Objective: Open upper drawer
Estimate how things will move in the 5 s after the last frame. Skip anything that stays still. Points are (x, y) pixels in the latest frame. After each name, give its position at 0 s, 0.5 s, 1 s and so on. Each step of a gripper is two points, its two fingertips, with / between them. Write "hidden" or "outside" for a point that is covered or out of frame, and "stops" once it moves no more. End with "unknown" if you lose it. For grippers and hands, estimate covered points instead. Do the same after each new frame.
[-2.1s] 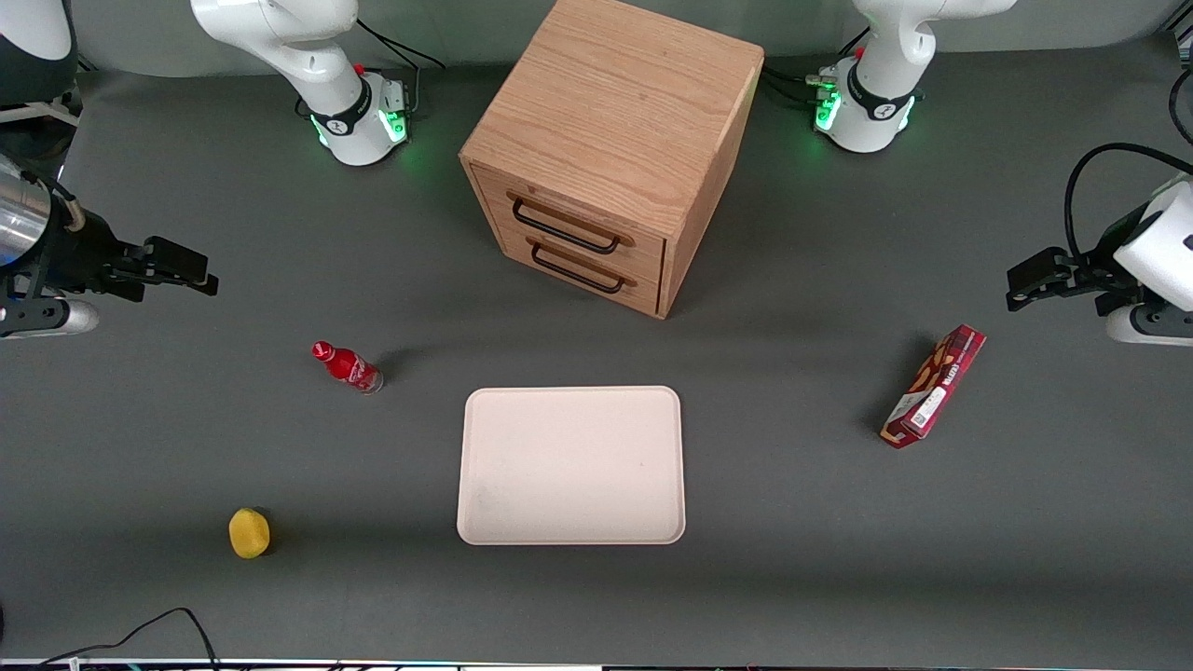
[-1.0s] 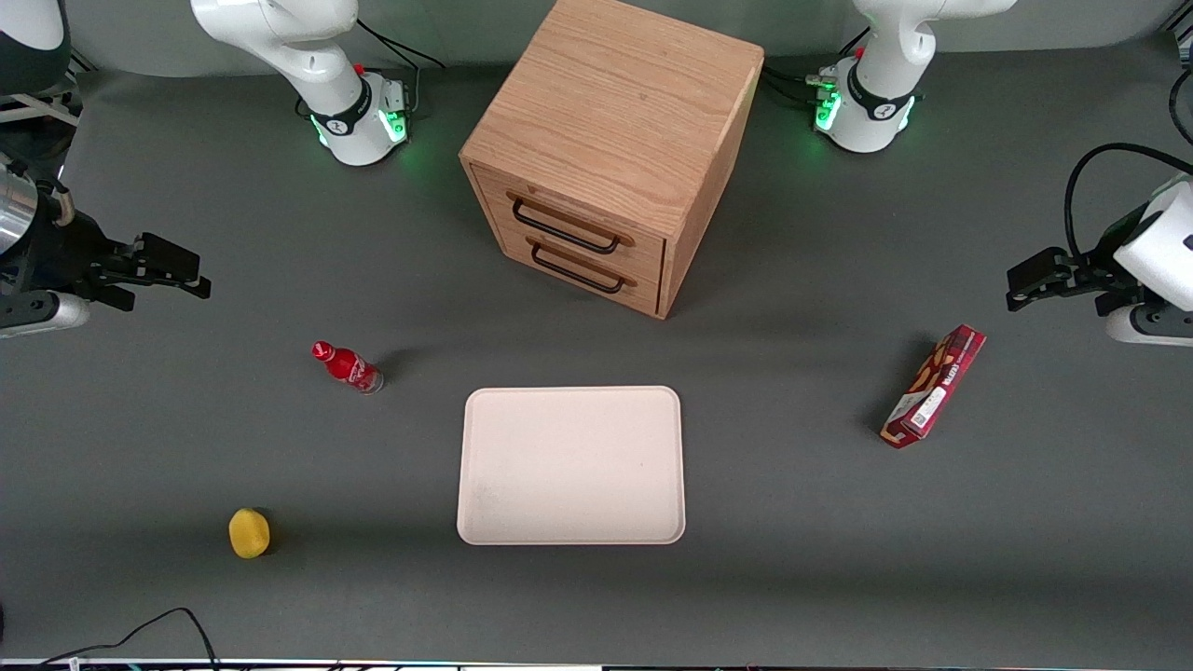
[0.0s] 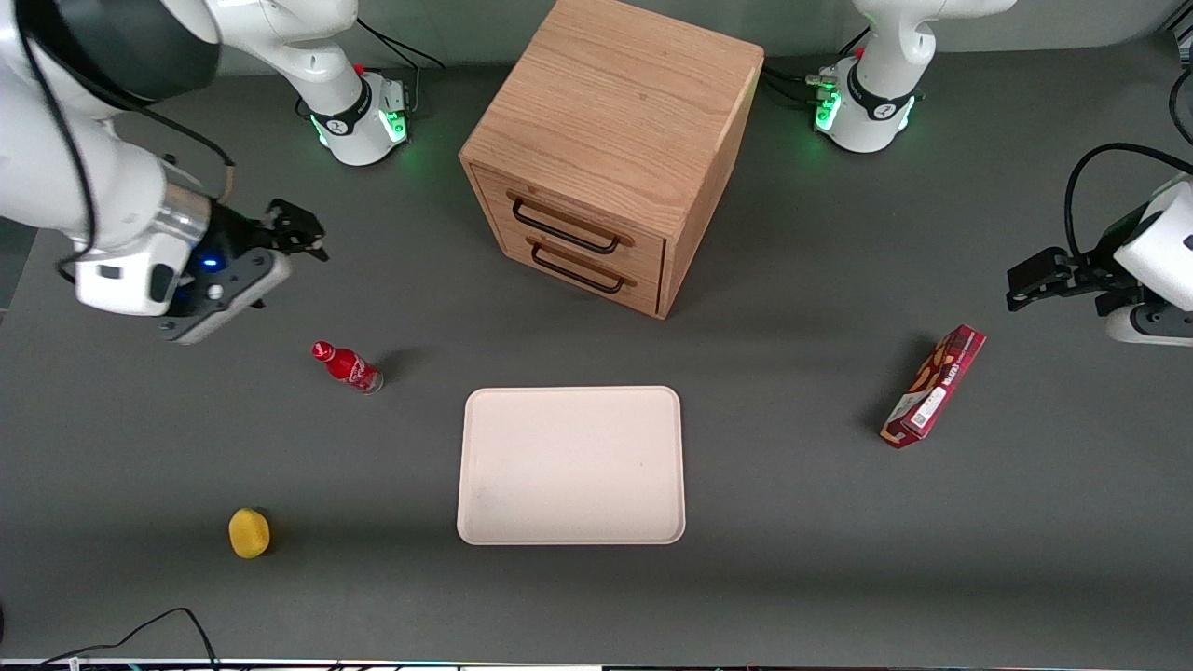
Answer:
gripper: (263, 300)/(322, 257) (356, 302)/(404, 253) (444, 278)/(478, 223) (494, 272)/(522, 217) (516, 280)/(544, 226) (528, 287)/(555, 233) (538, 286)/(564, 232) (542, 282)/(568, 229) (544, 282)/(569, 229) (543, 287)/(568, 235) (538, 305)/(565, 253)

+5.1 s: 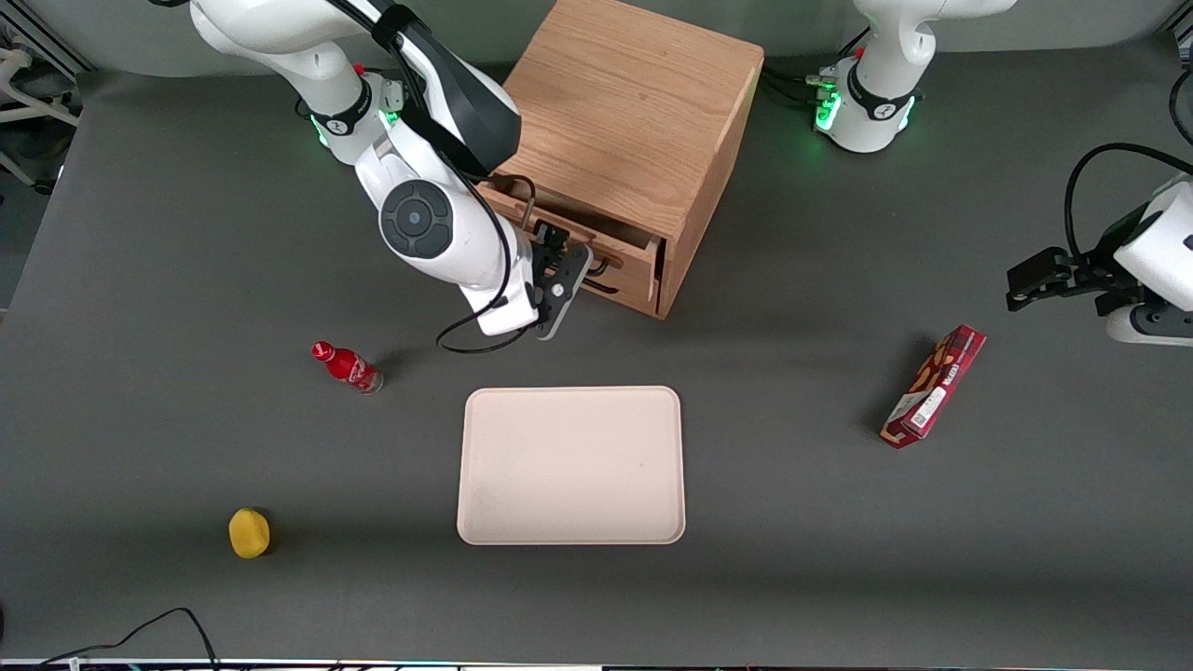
wooden upper drawer with black handle: (591, 177) (583, 193) (574, 211) (564, 229) (555, 247) (546, 265) (540, 276) (535, 288) stops
gripper: (535, 310)/(562, 258) (528, 325)/(556, 273) (507, 351)/(538, 299) (497, 369)/(530, 318) (479, 387)/(513, 336) (464, 403)/(501, 352) (450, 423)/(488, 372) (435, 433)/(475, 382) (418, 444)/(462, 394) (381, 455)/(431, 403) (267, 429)/(331, 378)

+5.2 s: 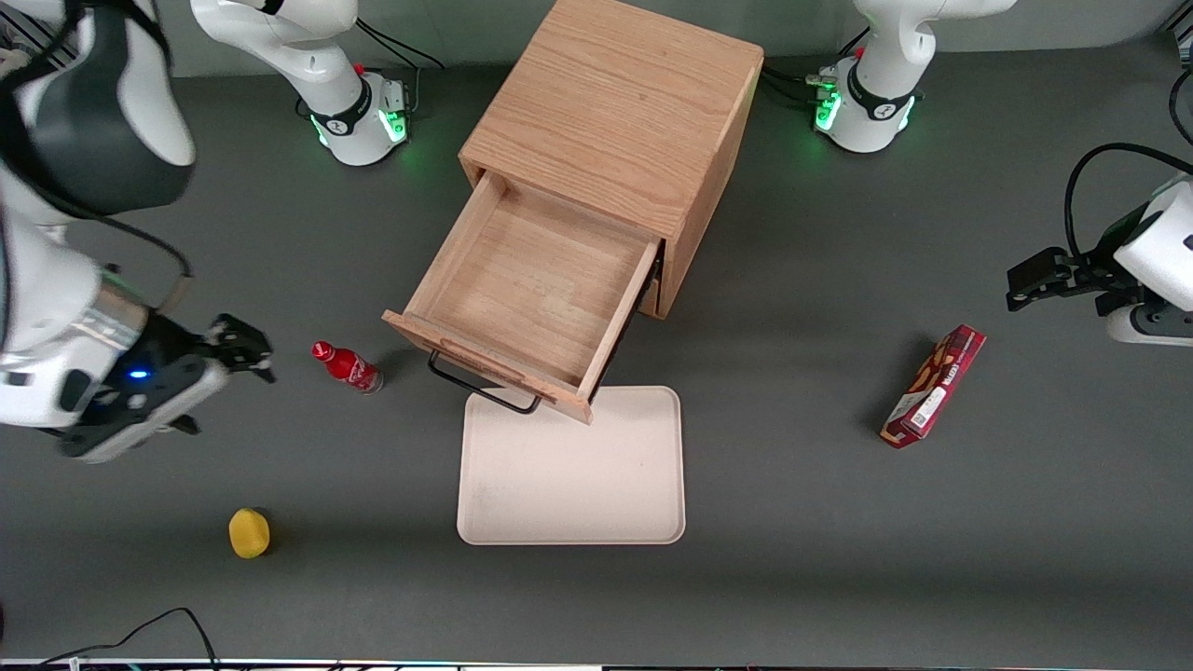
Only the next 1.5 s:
gripper: (199, 426)/(269, 379) (101, 350)/(175, 327) (114, 290)/(182, 282) (125, 290)/(191, 286)

